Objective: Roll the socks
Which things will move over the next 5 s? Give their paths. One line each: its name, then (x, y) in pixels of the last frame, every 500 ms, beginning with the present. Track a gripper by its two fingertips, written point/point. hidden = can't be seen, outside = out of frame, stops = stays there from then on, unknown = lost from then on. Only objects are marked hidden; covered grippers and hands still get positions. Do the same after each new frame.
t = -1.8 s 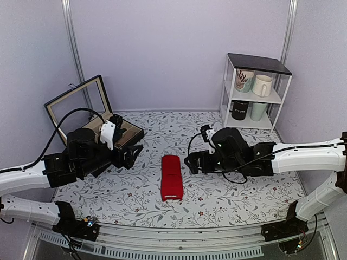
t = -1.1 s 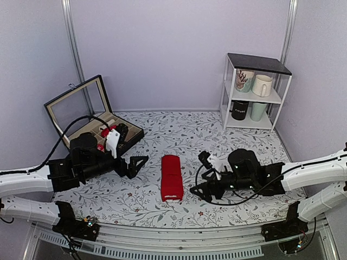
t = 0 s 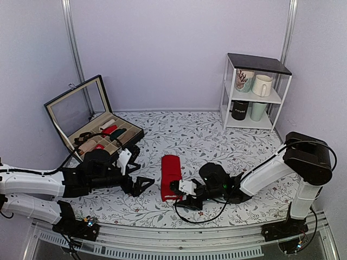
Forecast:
red socks: (172, 178) (174, 180) (176, 181) (177, 183) (178, 183) (179, 184) (177, 185) stops
robot's left gripper: (141, 167)/(154, 182) (142, 169)/(155, 184) (144, 181)/(152, 196) (157, 191)/(161, 210) (170, 196)/(173, 214) (173, 198)/(175, 207) (174, 205)/(175, 205) (173, 207)/(173, 207) (172, 206)/(172, 207) (173, 206)/(173, 207) (170, 204)/(171, 207)
robot's right gripper: (174, 204)/(175, 193) (173, 200)/(174, 195) (174, 202)/(175, 200) (180, 201)/(181, 200) (181, 202)/(182, 201) (182, 203)/(183, 203) (182, 204)/(183, 204) (189, 203)/(192, 198) (181, 207)/(181, 196) (182, 211)/(182, 201) (180, 207)/(181, 205)

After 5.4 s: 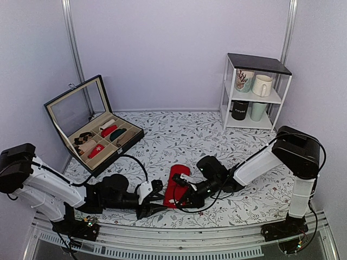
robot's left gripper: (165, 198)/(167, 207) (169, 198)/(172, 210) (173, 202)/(176, 212) (175, 207)/(176, 208) (174, 206)/(175, 206) (176, 206)/(176, 207) (176, 206)/(176, 208) (169, 208)/(171, 215) (168, 204)/(170, 214) (170, 197)/(174, 208) (172, 202)/(174, 207)
robot's right gripper: (179, 206)/(179, 205) (181, 207)/(182, 207) (181, 208)/(182, 207) (182, 209)/(182, 208) (186, 208)/(188, 199) (185, 213)/(186, 202) (184, 209)/(185, 204) (182, 207)/(182, 206) stops

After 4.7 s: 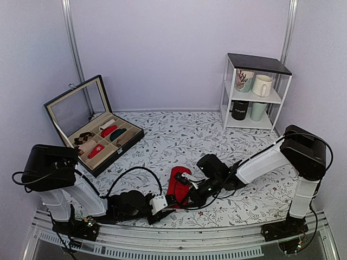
robot's left gripper: (171, 200)/(175, 210) (173, 205)/(173, 206) (175, 206)/(175, 207) (175, 207)/(175, 207) (175, 208)/(175, 208) (176, 208)/(176, 208) (176, 208)/(176, 208) (176, 208)/(176, 208) (170, 205)/(171, 209) (169, 206)/(171, 215) (170, 202)/(173, 212)
robot's right gripper: (182, 207)/(182, 206) (182, 207)/(182, 207) (190, 213)/(192, 204) (185, 211)/(187, 200) (182, 211)/(184, 201) (187, 210)/(189, 200) (185, 208)/(188, 198) (183, 211)/(185, 203) (183, 208)/(183, 207) (182, 210)/(182, 209) (182, 211)/(182, 211)

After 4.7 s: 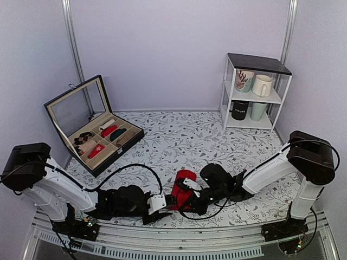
red socks: (182, 191) (182, 192) (181, 194) (177, 194) (178, 194) (178, 194) (179, 195) (182, 197) stops
robot's left gripper: (169, 203)/(171, 214) (171, 203)/(173, 214) (174, 212)/(174, 212) (170, 212)/(170, 212) (173, 213)/(173, 214) (173, 214)/(174, 214) (172, 209)/(173, 213) (156, 175)/(168, 200) (173, 205)/(174, 218) (170, 211)/(170, 225) (171, 211)/(172, 221)
robot's right gripper: (182, 210)/(182, 210) (182, 212)/(182, 211) (182, 213)/(183, 212) (196, 216)/(198, 206) (182, 213)/(183, 201) (183, 216)/(184, 208) (183, 215)/(183, 213) (183, 217)/(184, 216) stops

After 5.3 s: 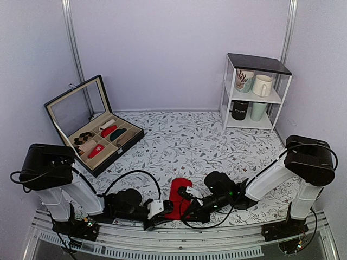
robot's right gripper: (182, 219)/(183, 218) (186, 219)/(188, 213) (188, 221)/(190, 209) (184, 219)/(185, 210) (184, 219)/(185, 216) (182, 218)/(182, 217) (182, 221)/(182, 220) (182, 222)/(183, 218) (189, 222)/(191, 210) (184, 223)/(185, 215) (182, 220)/(183, 217)

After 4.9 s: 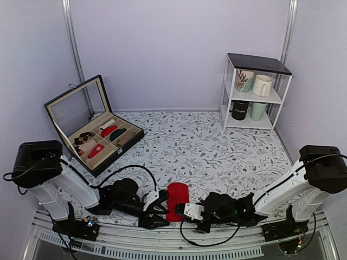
red socks: (178, 203) (176, 205) (175, 207) (173, 208) stops
robot's left gripper: (168, 214)/(169, 224) (169, 212)/(170, 228) (173, 215)/(173, 227) (173, 222)/(173, 225) (171, 224)/(171, 225) (171, 224)/(171, 226) (171, 224)/(171, 226) (171, 222)/(171, 227) (166, 213)/(168, 224) (166, 216)/(168, 226) (169, 219)/(169, 222)
robot's right gripper: (182, 220)/(183, 217) (184, 220)/(185, 218) (181, 223)/(181, 221) (181, 222)/(181, 221) (186, 221)/(188, 214) (179, 228)/(179, 215) (177, 228)/(177, 218) (176, 224)/(176, 221) stops

